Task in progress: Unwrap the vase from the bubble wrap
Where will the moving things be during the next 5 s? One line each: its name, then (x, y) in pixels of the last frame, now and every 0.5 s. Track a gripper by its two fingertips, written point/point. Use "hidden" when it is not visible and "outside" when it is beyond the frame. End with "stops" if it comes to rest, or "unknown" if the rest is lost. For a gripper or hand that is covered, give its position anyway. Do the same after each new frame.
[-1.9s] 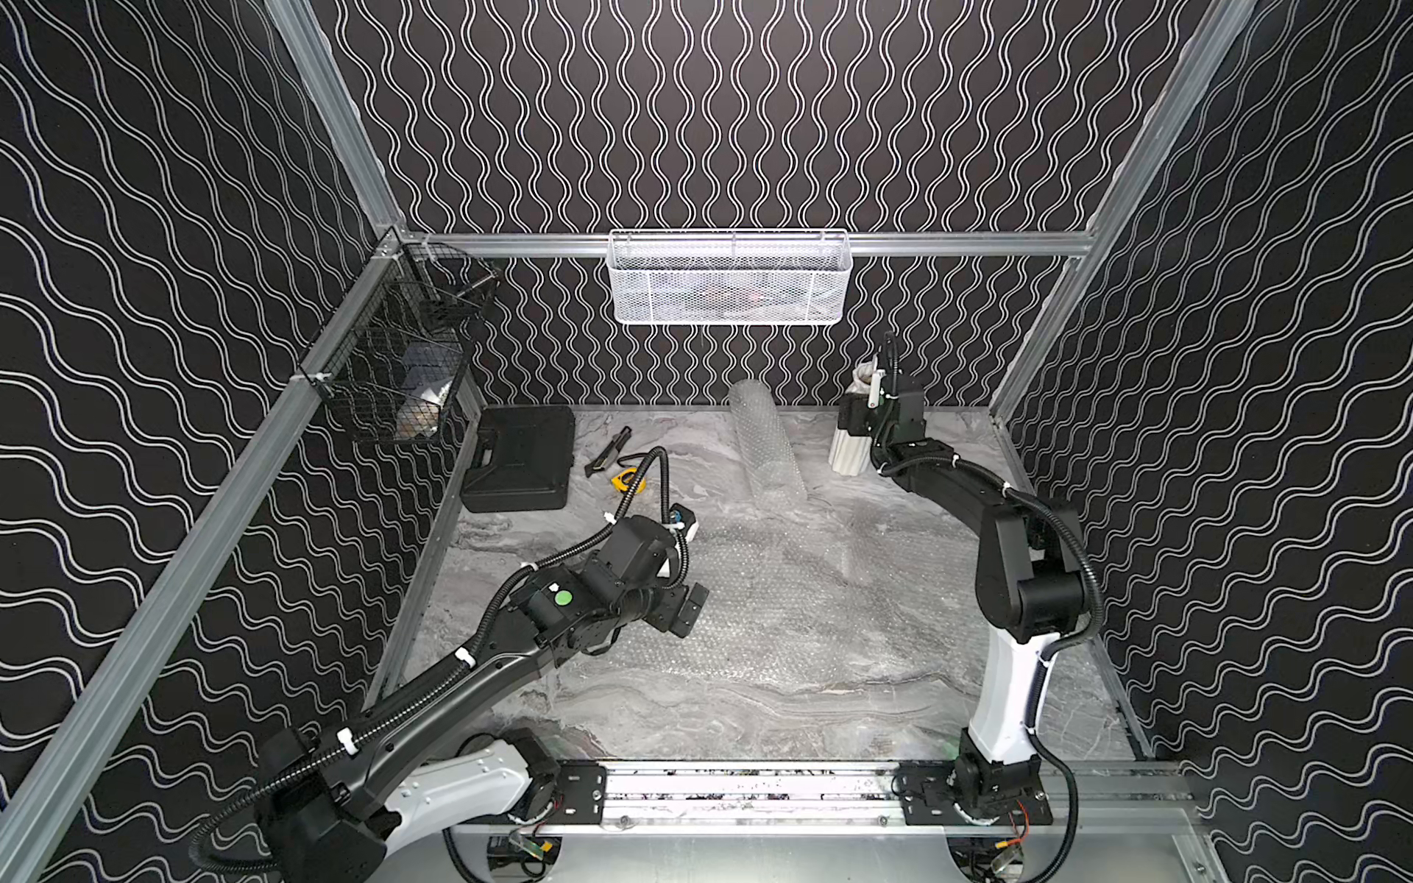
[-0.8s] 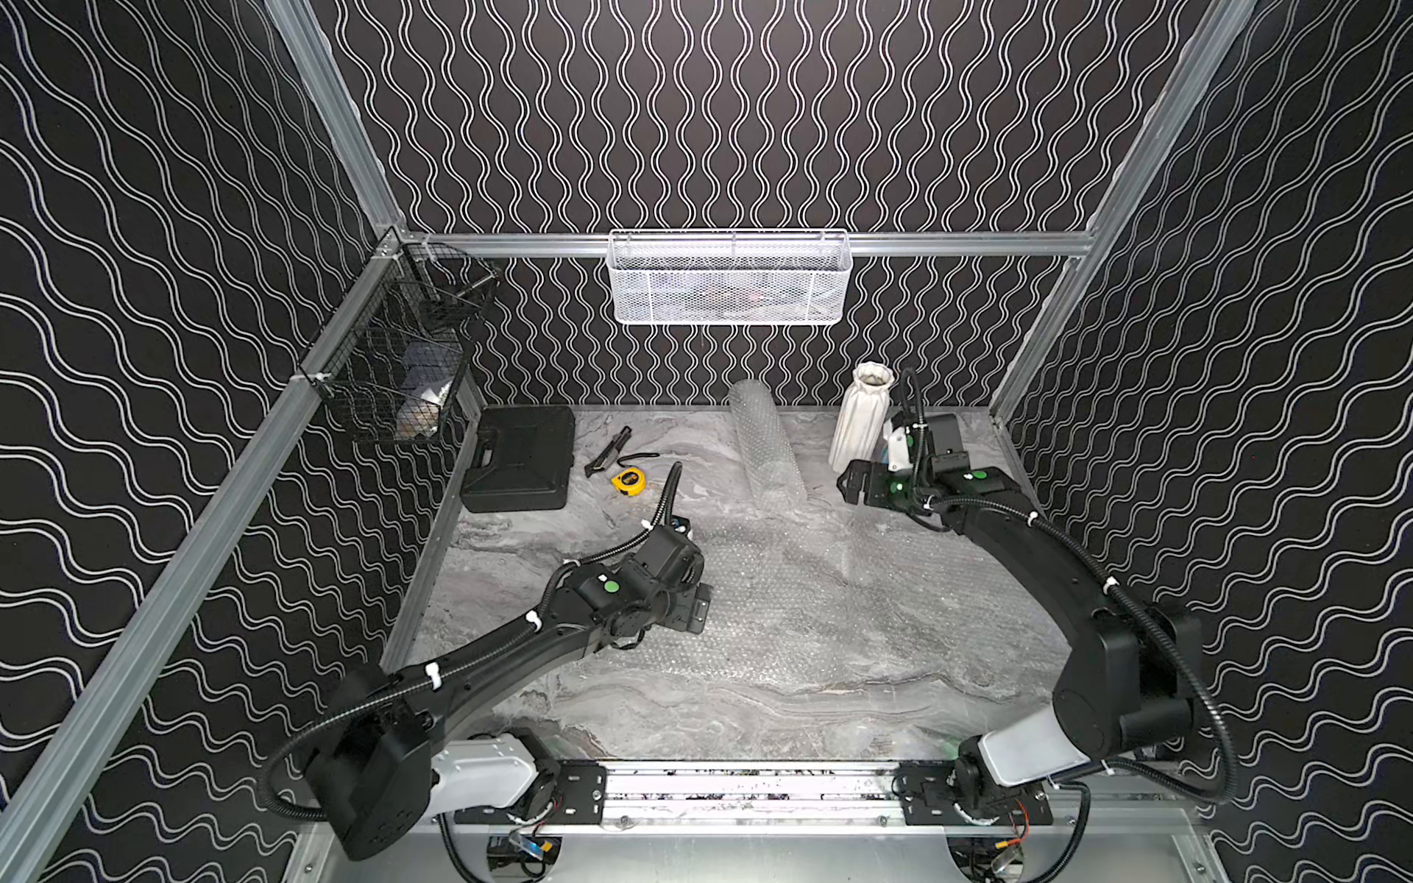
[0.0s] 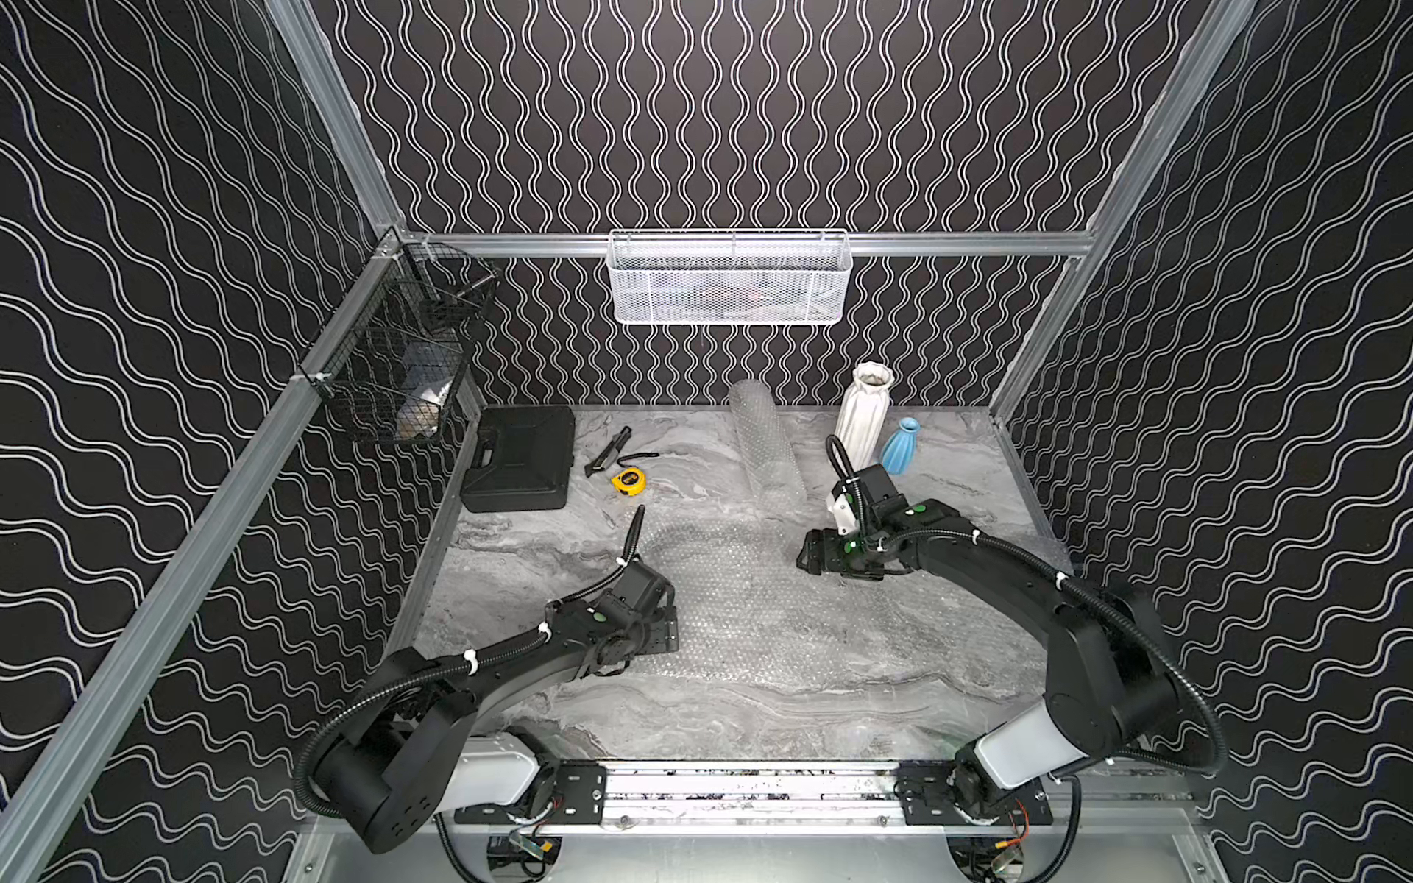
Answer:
clear bubble wrap sheet: (742, 603) (742, 603) (740, 604) (735, 607) (766, 577) (806, 558) (865, 562) (916, 577) (951, 581) (967, 587) (967, 587)
robot's left gripper: (625, 632)/(672, 628) (619, 639)/(664, 630) (620, 640)/(665, 631) (623, 631)/(670, 622) (601, 567)/(660, 564) (583, 552)/(645, 560) stops
robot's right gripper: (800, 563)/(840, 568) (799, 580)/(832, 584) (806, 592)/(835, 596) (795, 593)/(799, 594) (804, 555)/(806, 556) (897, 519)/(898, 519) (972, 523)/(974, 524) (1023, 557)/(1025, 557) (1029, 541)/(1064, 556) (1021, 523)/(1073, 547) (831, 499)/(876, 506)

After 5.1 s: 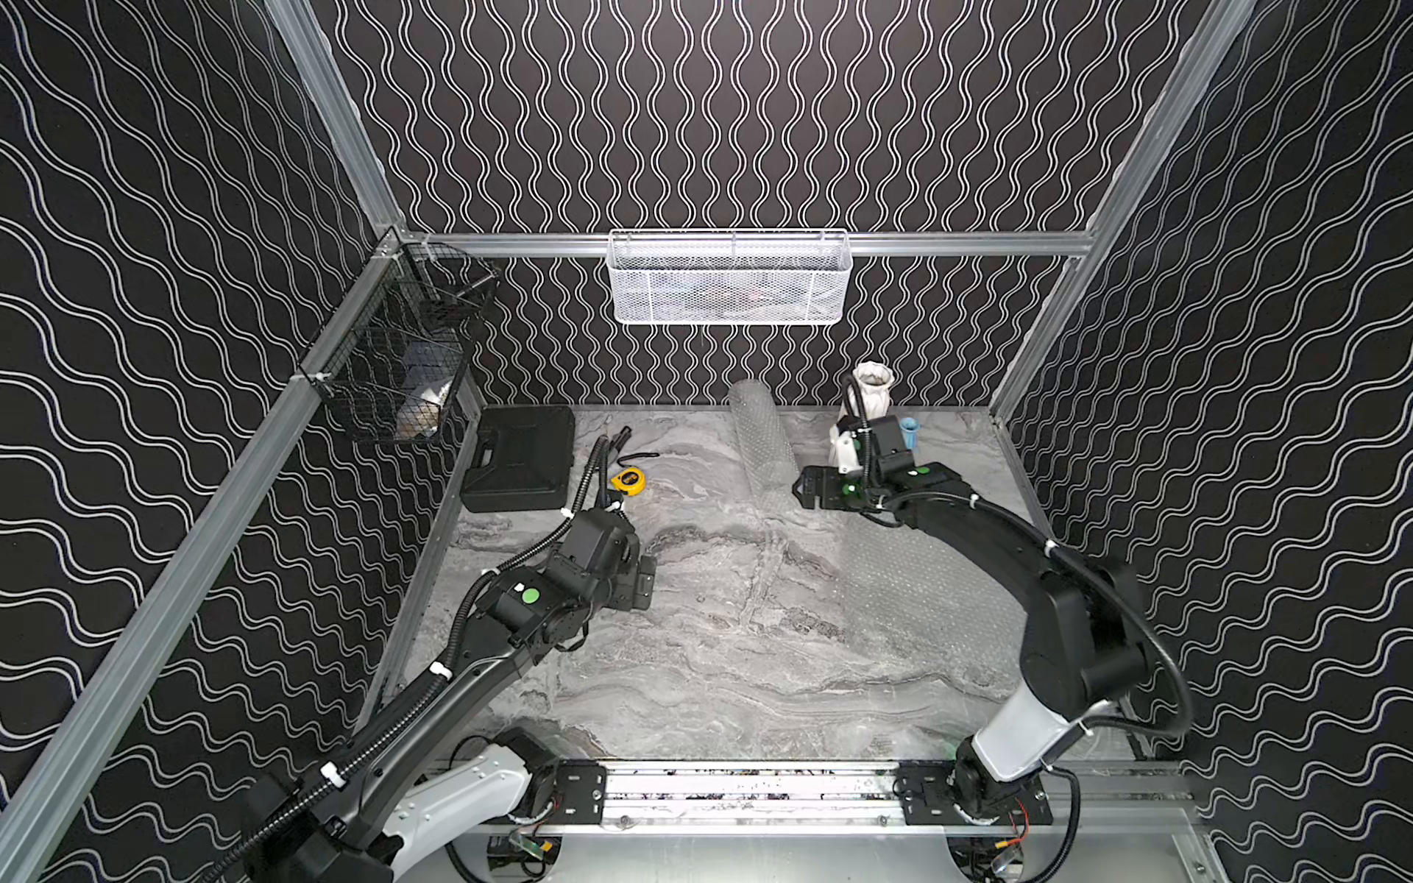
bubble-wrapped glass vase: (764, 441) (764, 441) (761, 441) (763, 459) (752, 511) (728, 555) (714, 576) (717, 582) (722, 585) stops
robot's left gripper: (584, 558)/(645, 569) (584, 558)/(646, 569) (584, 557)/(645, 568) (582, 557)/(644, 568) (584, 558)/(645, 570) (588, 561)/(649, 573) (619, 584)/(676, 585) (662, 588)/(706, 581) (689, 579)/(723, 573) (713, 573)/(745, 570) (711, 569)/(746, 568)
robot's right gripper: (797, 489)/(842, 492) (759, 460)/(805, 459) (749, 458)/(793, 456) (753, 481)/(793, 482) (746, 538)/(788, 543) (711, 610)/(757, 612) (706, 599)/(756, 597) (719, 578)/(764, 573) (753, 579)/(780, 580) (752, 615)/(776, 615) (767, 597)/(796, 598)

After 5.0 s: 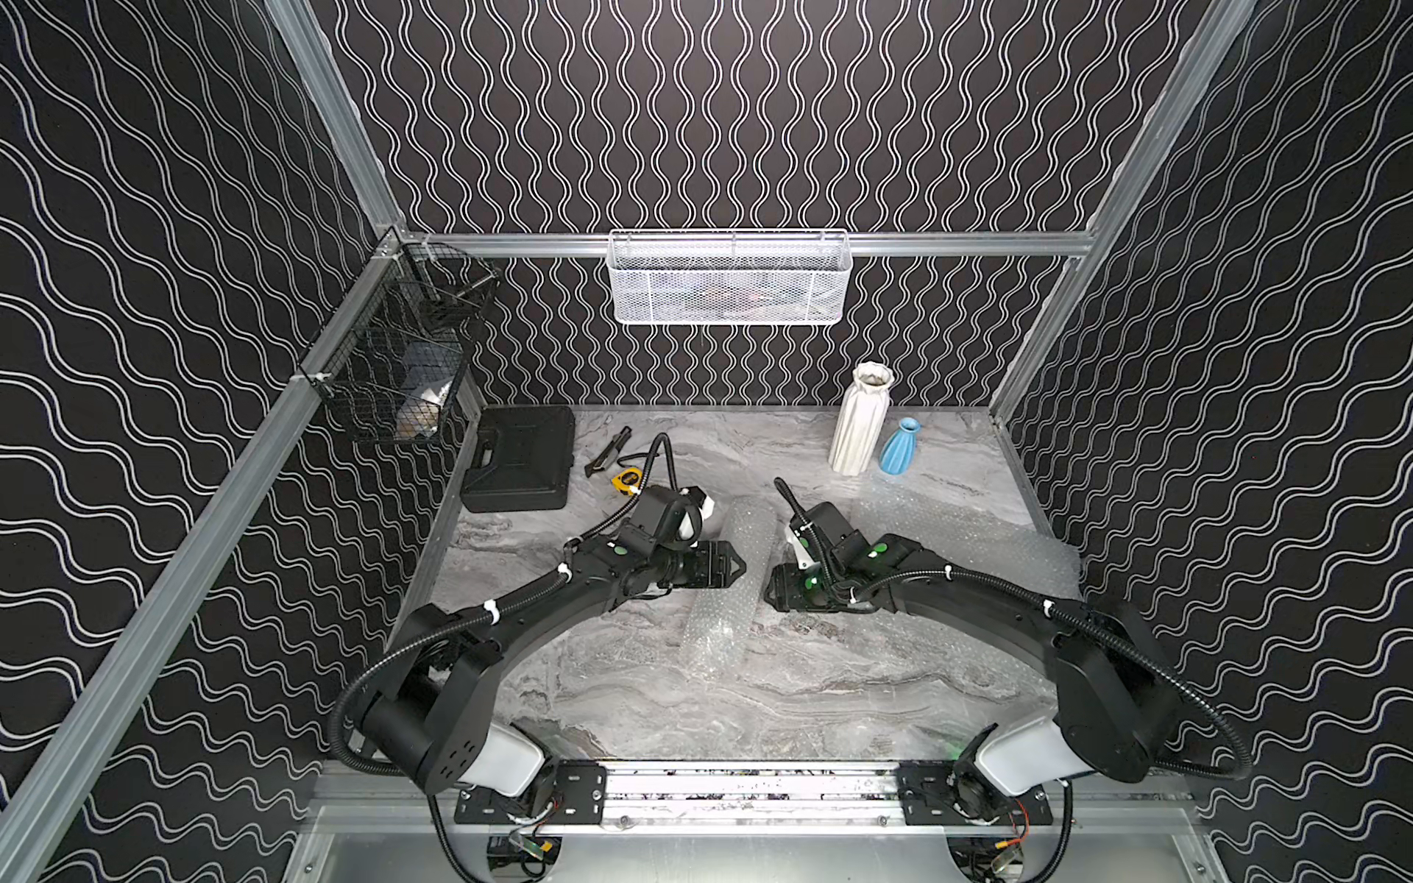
robot's left gripper: (711, 569)/(746, 568) (654, 562)/(691, 555) (677, 599)/(706, 591) (694, 601)/(721, 595) (695, 598)/(722, 593) (699, 598)/(726, 593) (701, 598)/(727, 594) (703, 596)/(729, 592) (705, 597)/(731, 592) (704, 600)/(740, 593) (714, 602)/(749, 594)
robot's right gripper: (767, 597)/(796, 598) (768, 582)/(795, 586) (759, 570)/(784, 572) (760, 563)/(790, 563) (755, 578)/(788, 575) (728, 598)/(761, 587) (743, 596)/(775, 584) (749, 601)/(779, 588) (753, 604)/(775, 593) (760, 605)/(776, 597) (764, 608)/(781, 599)

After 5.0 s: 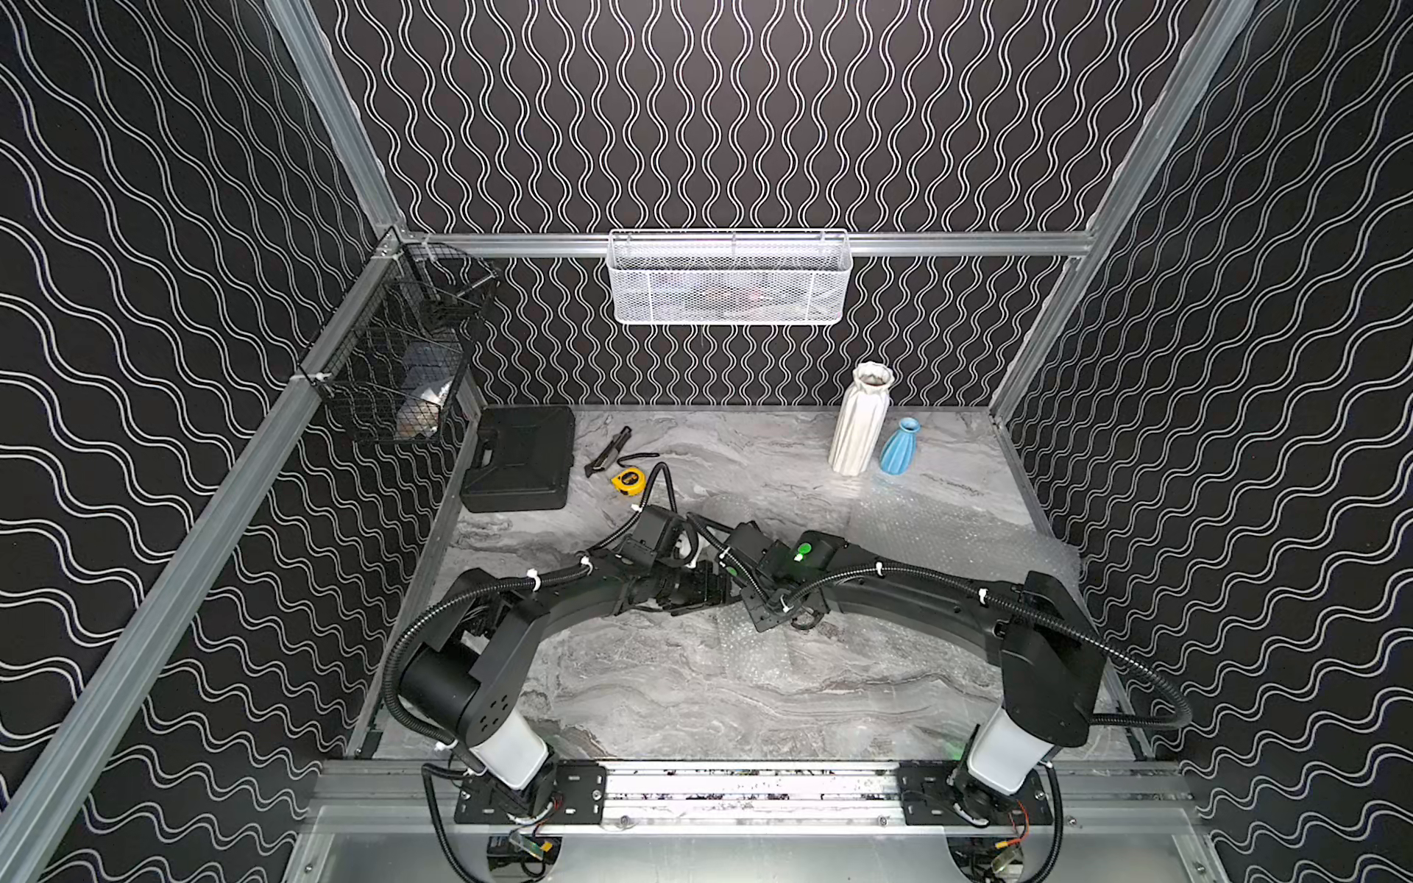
robot's right gripper: (764, 608)/(781, 599) (768, 610)/(785, 602) (772, 617)/(786, 610) (772, 629)/(786, 621) (773, 636)/(781, 632) (774, 642)/(780, 638) (768, 646)/(784, 634) (765, 628)/(790, 615) (770, 615)/(797, 603) (766, 594)/(794, 584) (752, 584)/(779, 574)

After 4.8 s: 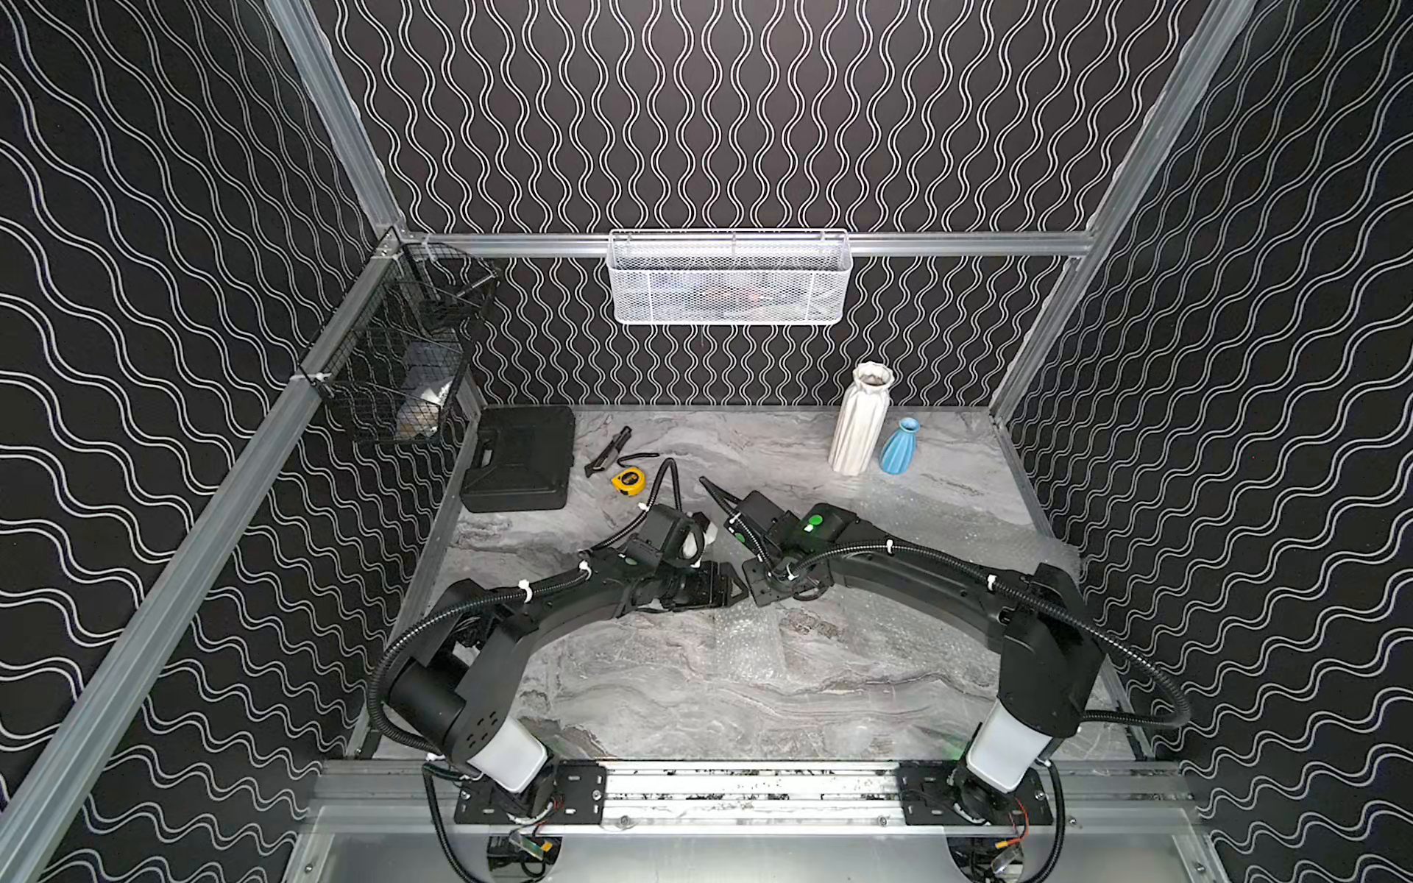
robot's right gripper: (758, 587)/(786, 577) (750, 584)/(778, 573) (762, 577)/(785, 568) (761, 573)/(782, 564) (755, 560)/(773, 554) (753, 545)/(769, 539) (749, 540)/(763, 535) (752, 538)/(758, 536) (757, 537)/(761, 536) (762, 533)/(765, 533) (761, 535)/(774, 537)

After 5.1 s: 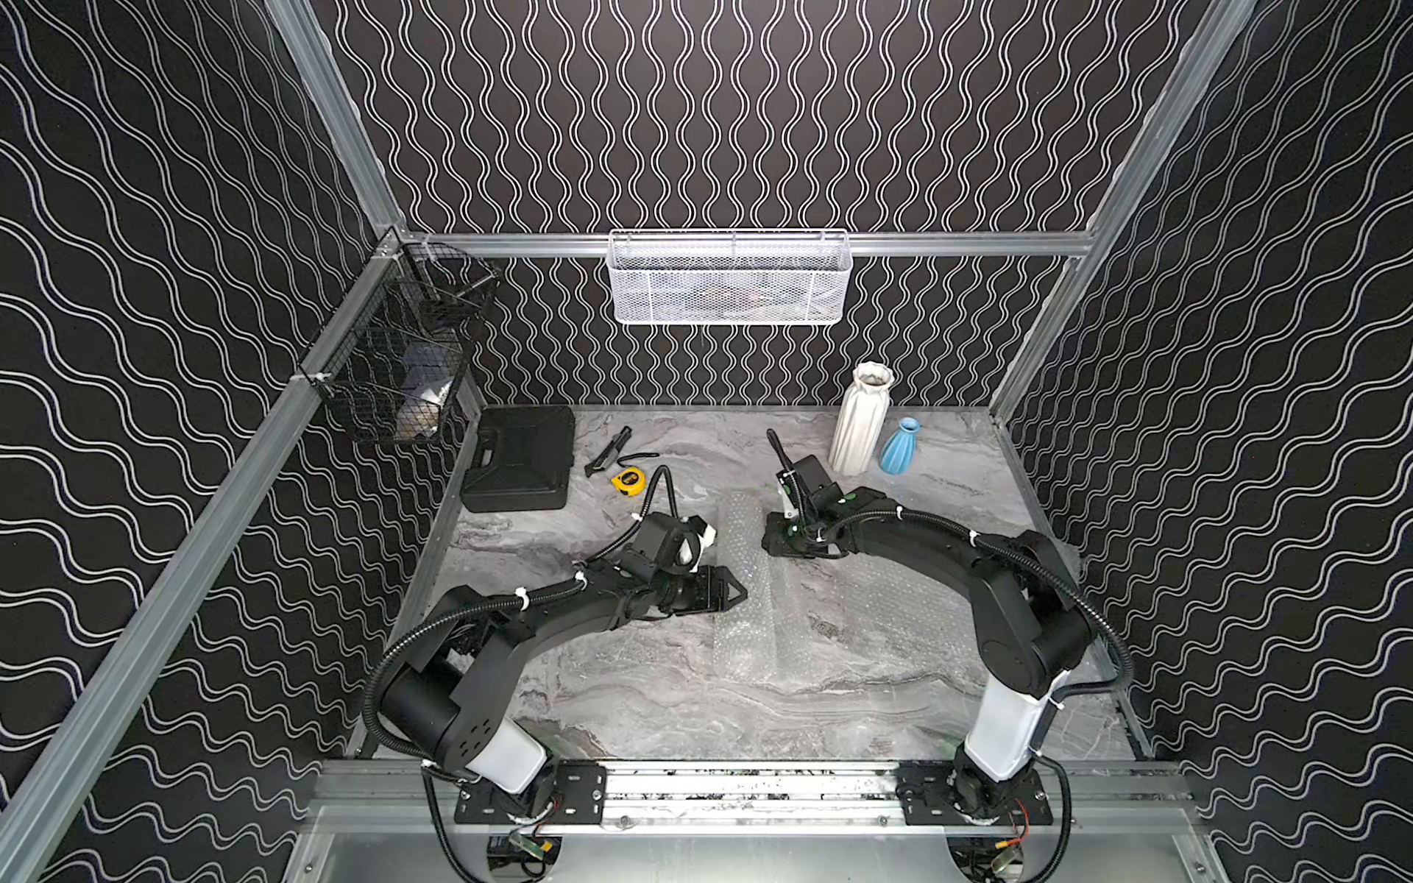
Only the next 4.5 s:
bubble-wrapped glass vase: (746, 587) (746, 587) (744, 587) (739, 587) (733, 587) (726, 585) stops
robot's left gripper: (717, 601)/(745, 598) (715, 602)/(744, 598) (708, 599)/(743, 595) (707, 600)/(744, 596) (700, 603)/(737, 599) (690, 599)/(730, 597) (692, 608)/(731, 605) (679, 600)/(722, 598) (684, 611)/(725, 608) (663, 588)/(711, 587)
robot's right gripper: (765, 544)/(782, 545) (787, 573)/(805, 575) (794, 575)/(798, 575) (789, 556)/(791, 556) (781, 547)/(783, 547) (785, 541)/(787, 541) (786, 540)/(788, 540) (790, 534)/(791, 534) stops

